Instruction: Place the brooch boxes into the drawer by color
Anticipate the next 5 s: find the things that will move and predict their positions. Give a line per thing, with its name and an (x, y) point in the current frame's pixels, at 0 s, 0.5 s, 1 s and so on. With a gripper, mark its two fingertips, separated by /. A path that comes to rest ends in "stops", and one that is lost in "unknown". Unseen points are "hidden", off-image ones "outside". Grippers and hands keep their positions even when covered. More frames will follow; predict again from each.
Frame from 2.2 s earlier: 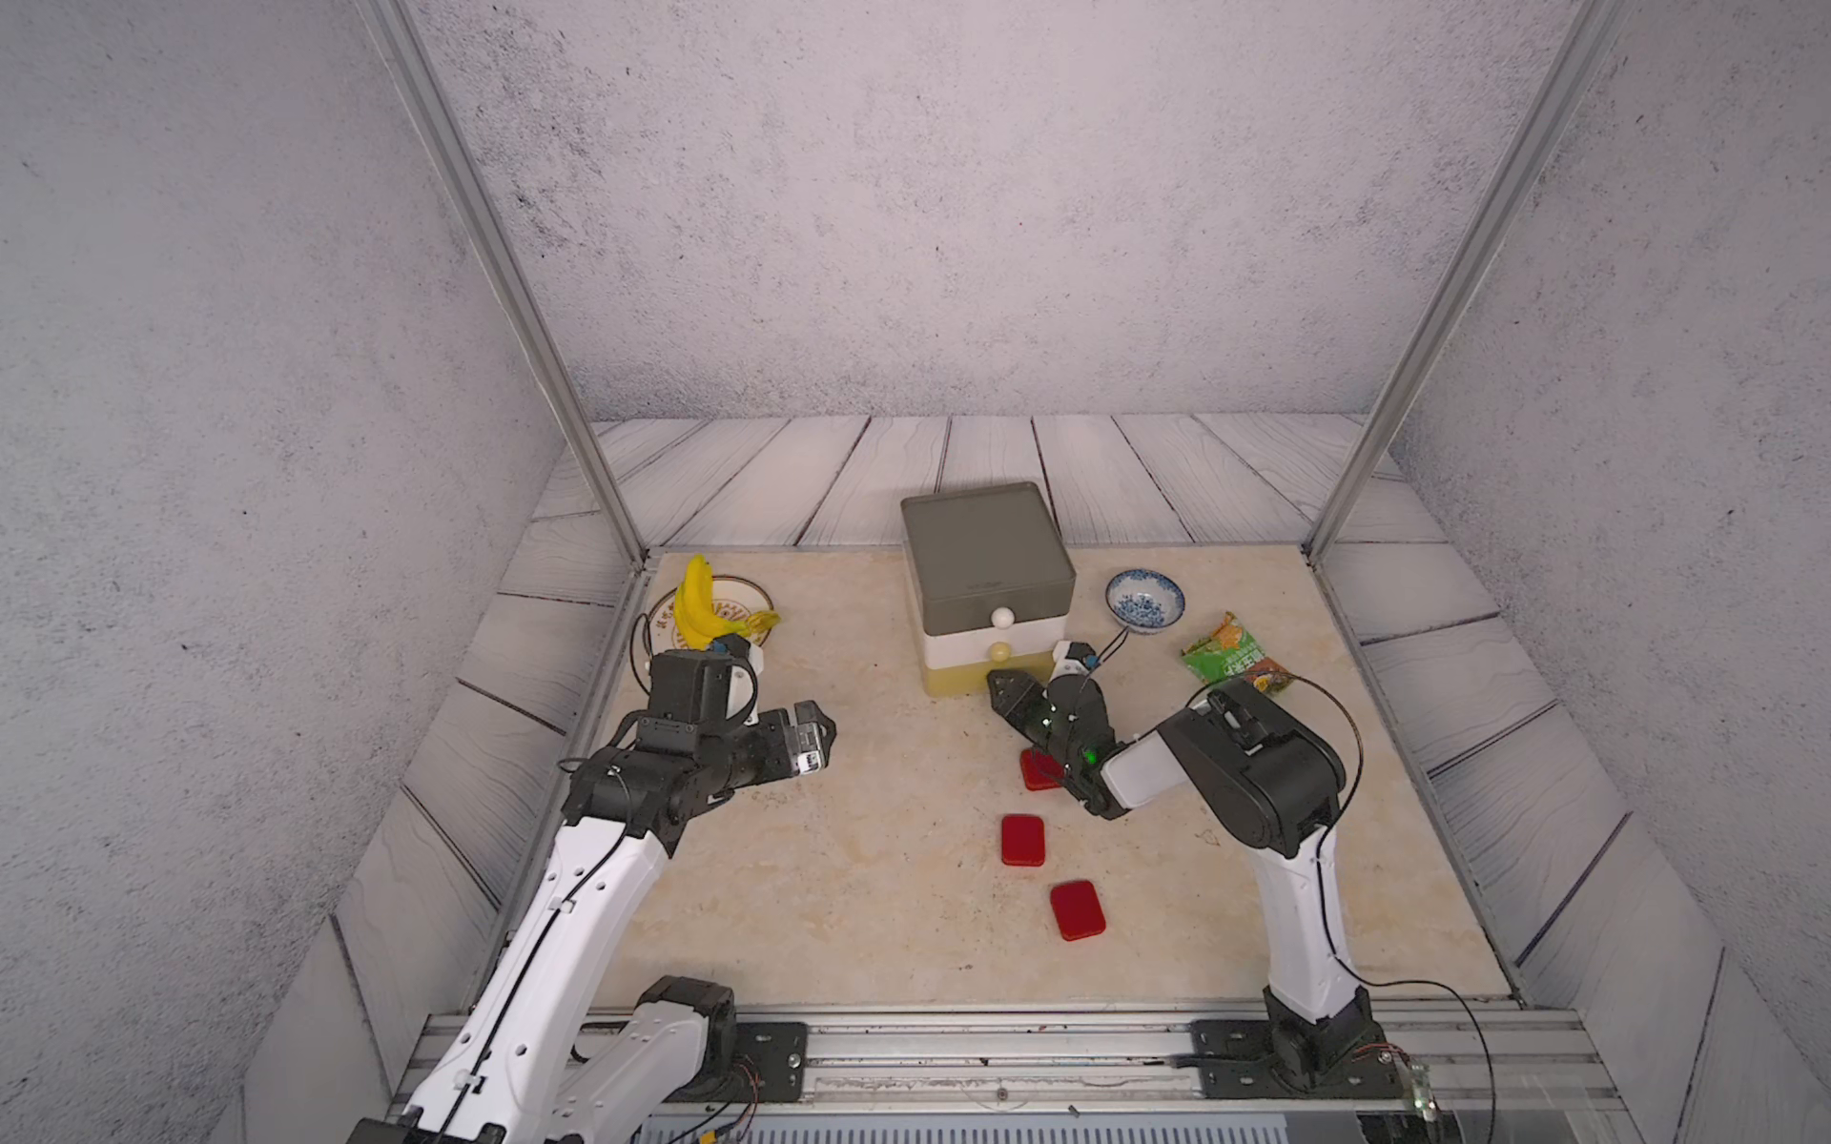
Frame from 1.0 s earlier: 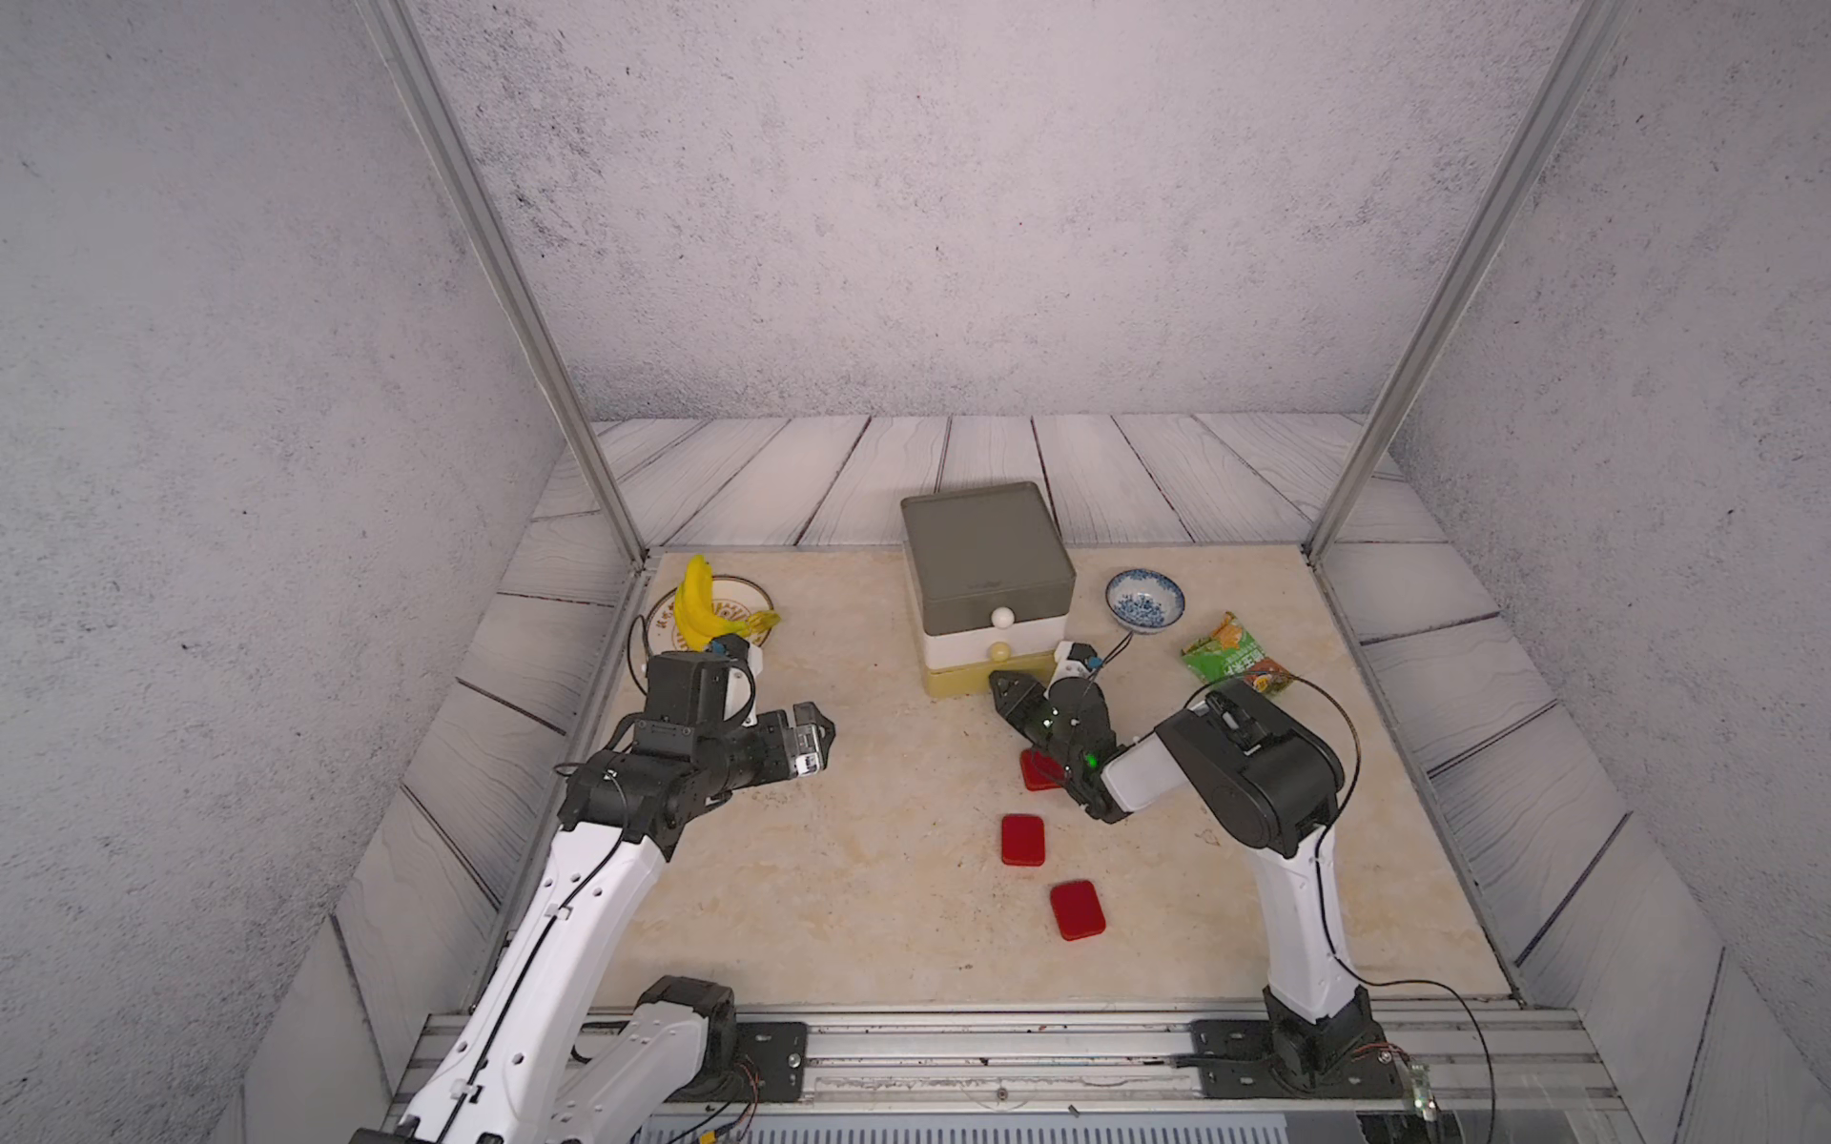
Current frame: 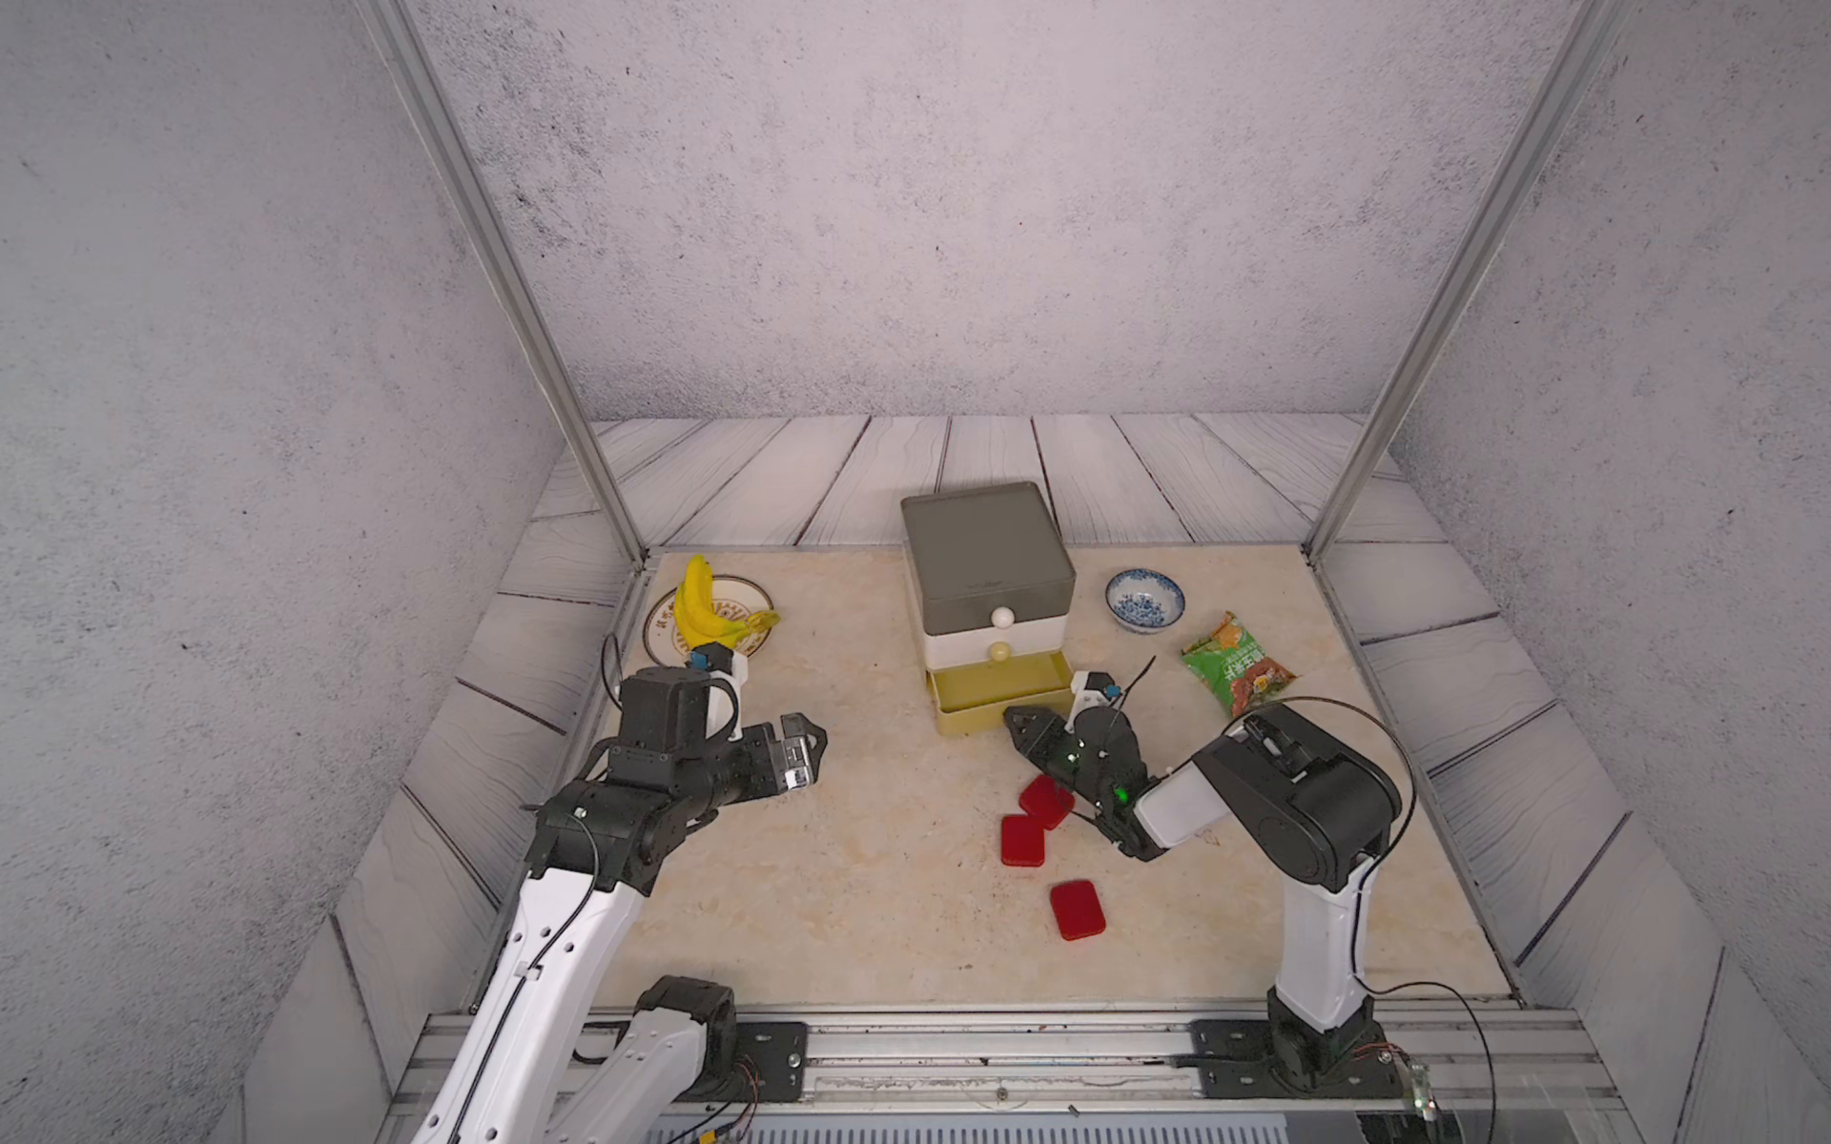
robot's right gripper: (998, 684)/(1008, 694) (1009, 711)/(1019, 720) (1007, 733)/(1018, 741) (1006, 742)/(1023, 756) (1014, 717)/(1046, 729) (1084, 816)/(1135, 818) (1074, 905)/(1128, 894) (1051, 912)/(1106, 897) (1056, 915)/(1101, 903) (1056, 914)/(1097, 903) (1052, 856)/(1094, 844)

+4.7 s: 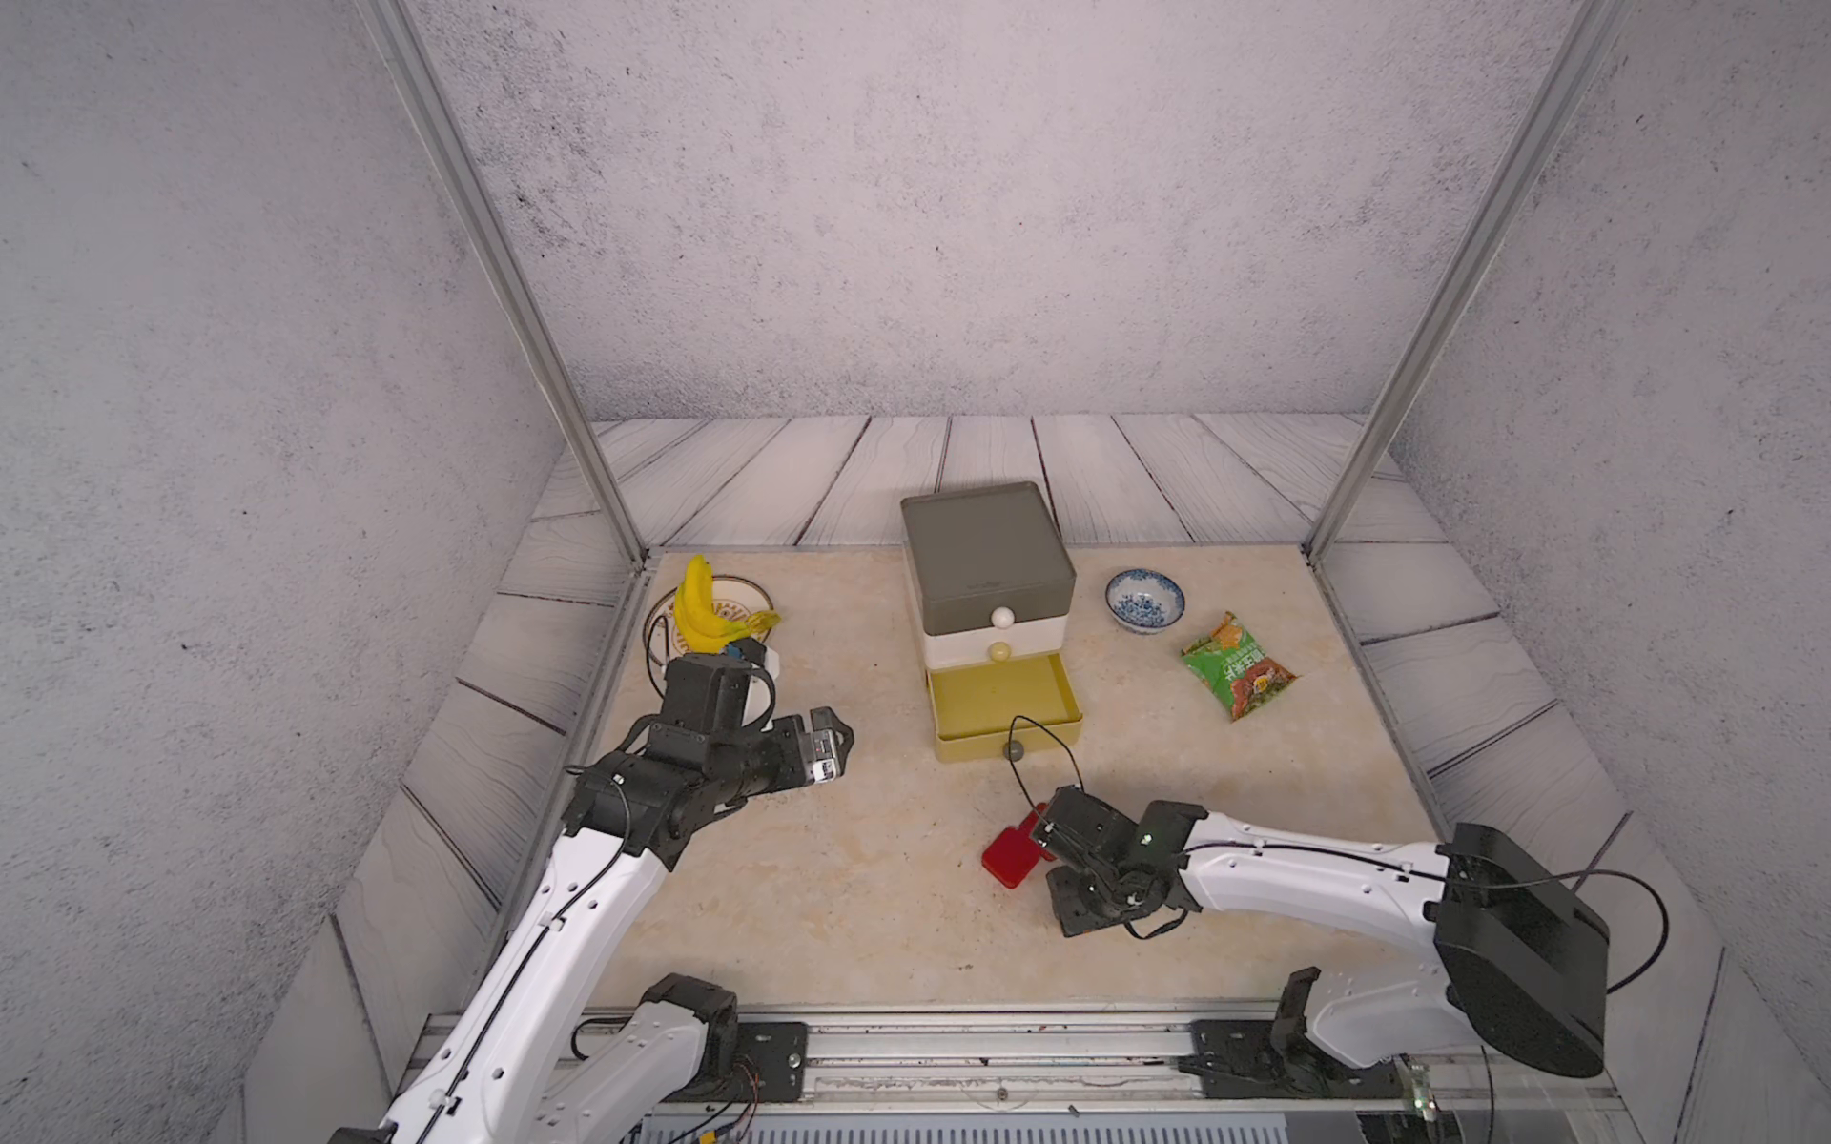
robot's right gripper: (1059, 911)/(1100, 900) (1034, 809)/(1075, 796) (954, 727)/(990, 712) (948, 717)/(982, 701) (945, 712)/(979, 697) (940, 717)/(981, 699) (955, 704)/(1002, 686) (1058, 833)/(1107, 809) (1049, 865)/(1096, 835) (1035, 853)/(1079, 822) (1038, 839)/(1068, 817)

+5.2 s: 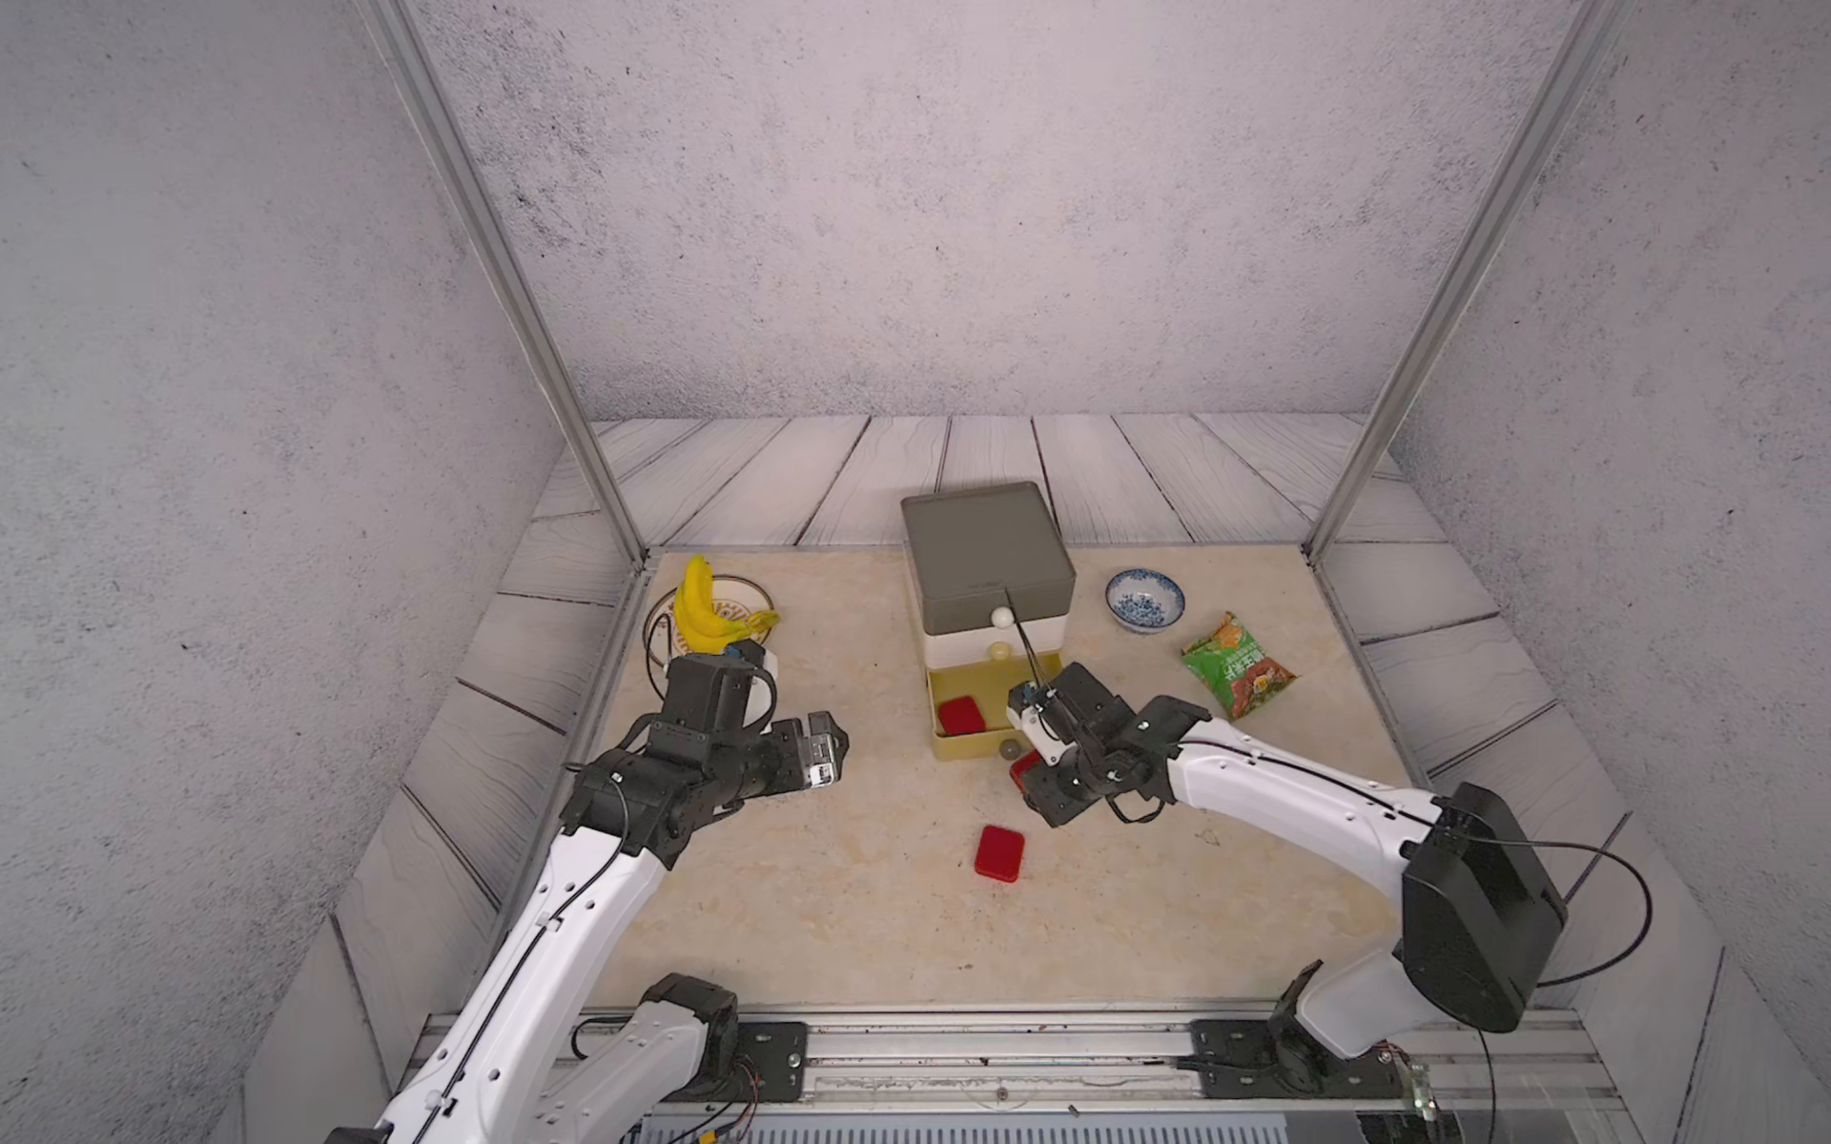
red brooch box: (1036, 772) (1021, 701) (1012, 704) stops
robot's right gripper: (1031, 799)/(1063, 777) (1008, 721)/(1041, 704) (989, 718)/(1022, 703) (987, 722)/(1019, 707) (985, 723)/(1026, 704) (1005, 748)/(1050, 727) (997, 853)/(1038, 815) (983, 872)/(1015, 831) (981, 853)/(1000, 827) (978, 864)/(1010, 821) (966, 860)/(998, 815)

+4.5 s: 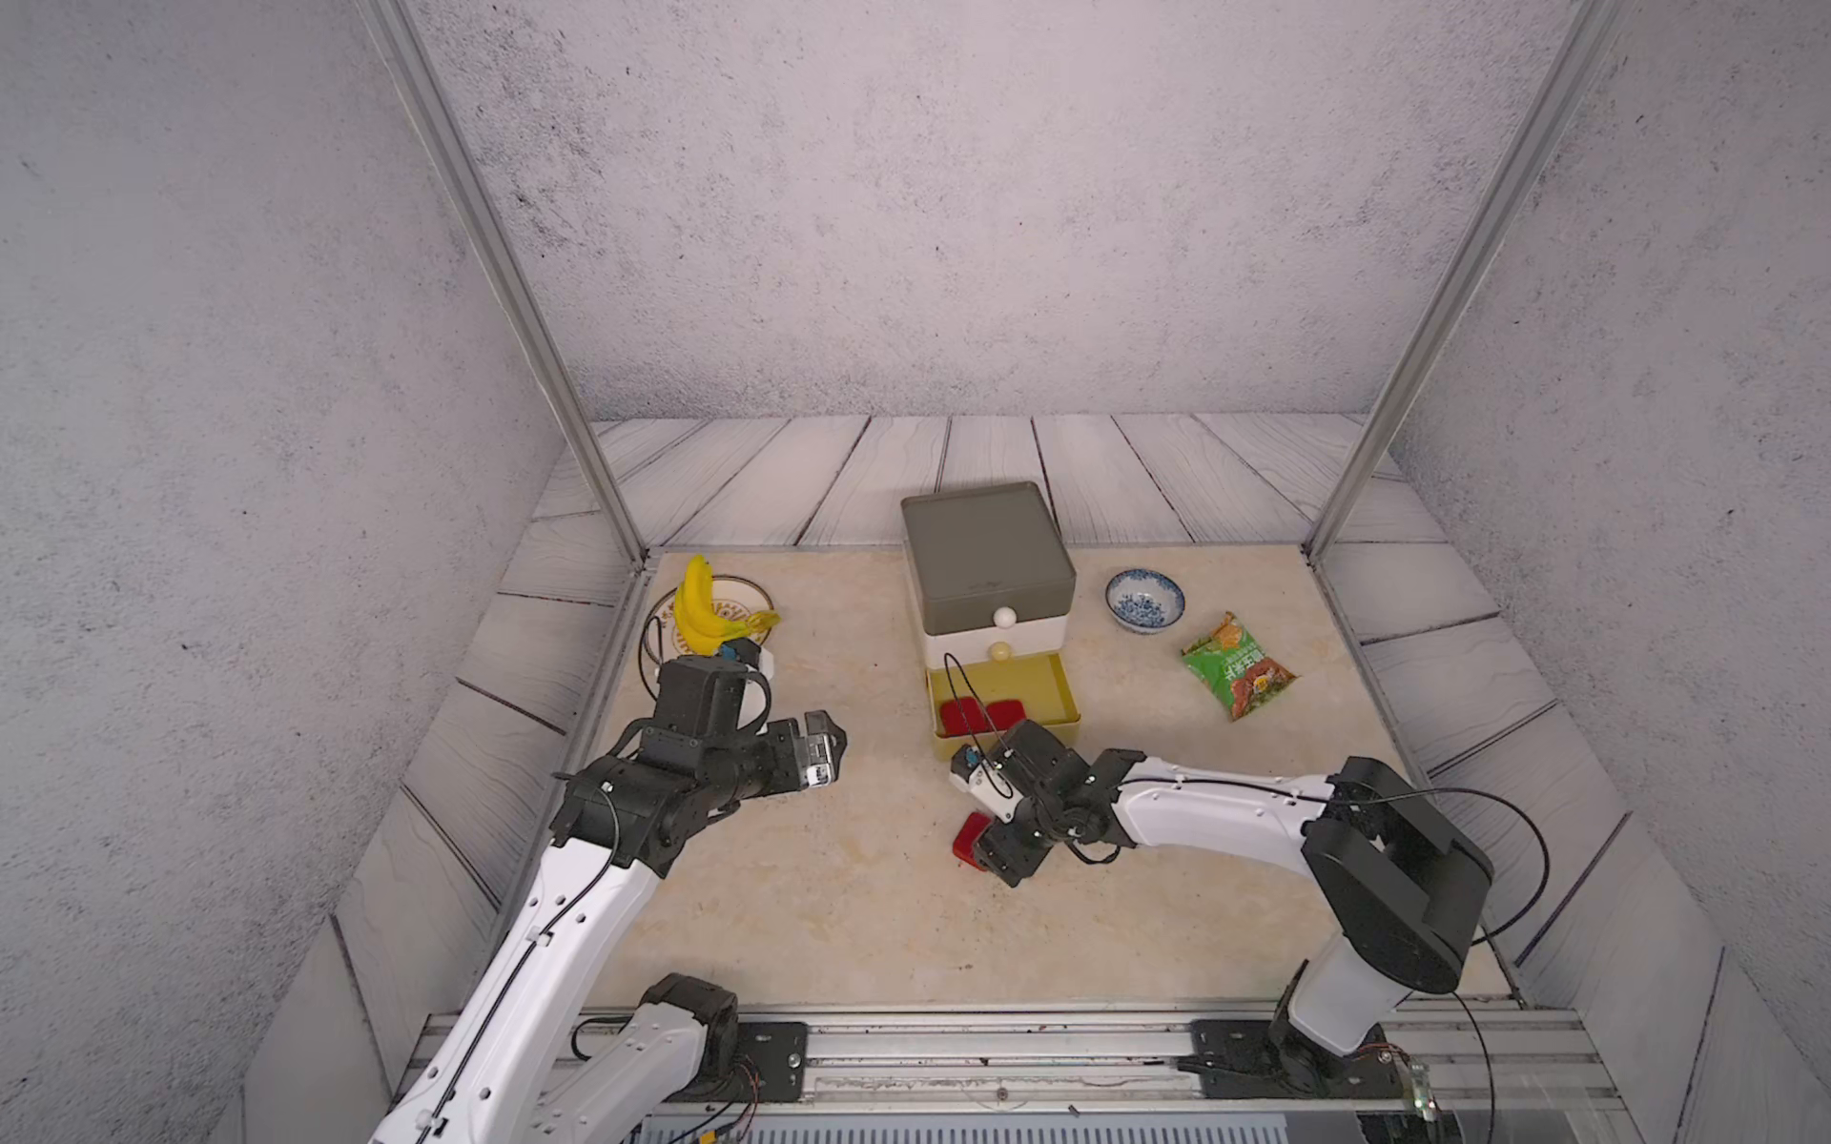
red brooch box: (978, 841) (978, 839) (978, 838) (1024, 740) (1039, 692) (1033, 695) stops
robot's right gripper: (978, 864)/(1010, 821) (966, 860)/(998, 815) (972, 859)/(996, 825) (998, 761)/(1033, 736) (1026, 700)/(1065, 687) (1019, 696)/(1065, 683) (1038, 685)/(1074, 676) (1044, 716)/(1046, 716) (1042, 710)/(1044, 710) (1044, 702)/(1046, 702) (1041, 685)/(1043, 685)

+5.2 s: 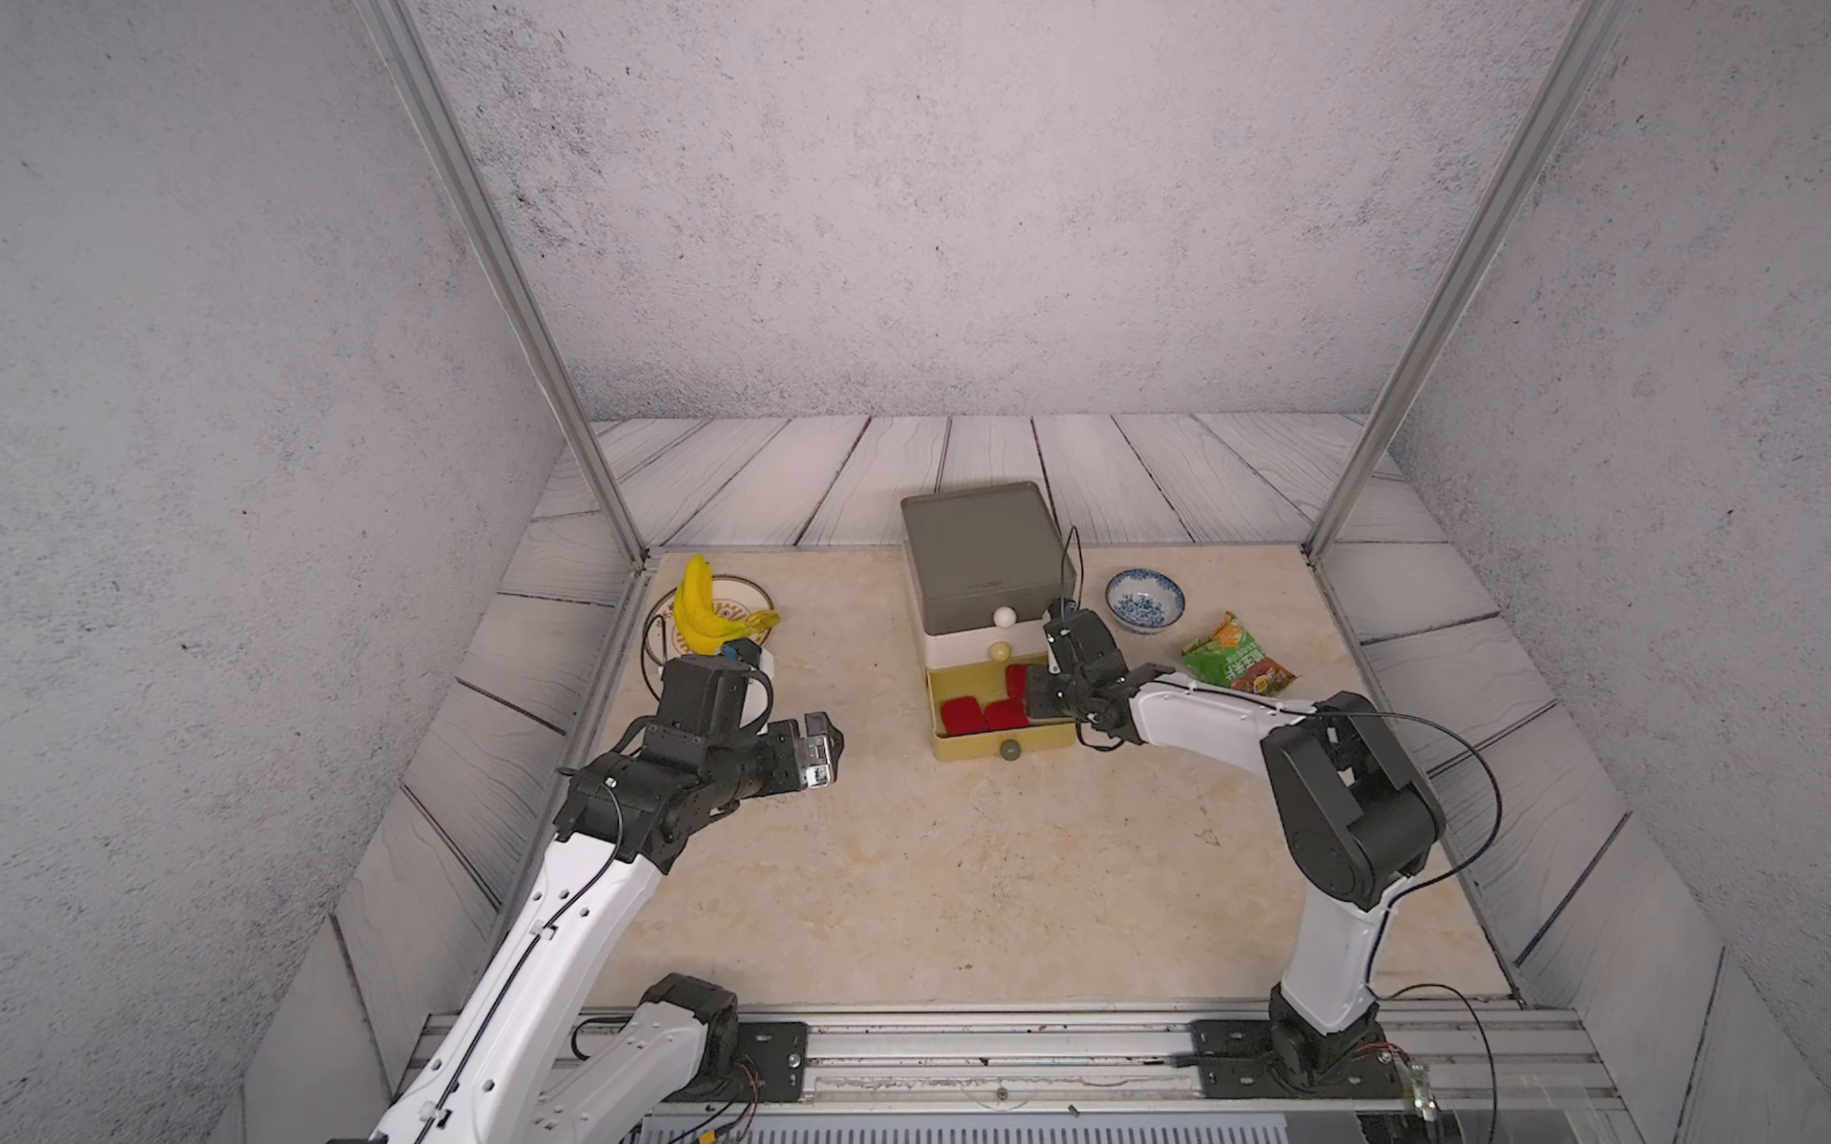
red brooch box: (958, 718) (961, 717) (963, 716) (964, 715) (964, 715) (964, 715) (966, 711) (970, 704) (965, 682) stops
red brooch box: (1004, 715) (1004, 715) (1004, 715) (1004, 715) (1004, 715) (1004, 715) (1005, 709) (1007, 698) (1002, 678) stops
robot's right gripper: (1040, 686)/(1042, 686) (1038, 690)/(1040, 690) (1037, 691)/(1045, 691) (1041, 691)/(1078, 692) (1028, 756)/(1059, 764) (1000, 740)/(1024, 748) (1003, 745)/(1018, 750) (1011, 725)/(1028, 729) (1001, 695)/(1018, 698) (1003, 680)/(1036, 685) (1066, 678)/(1067, 678)

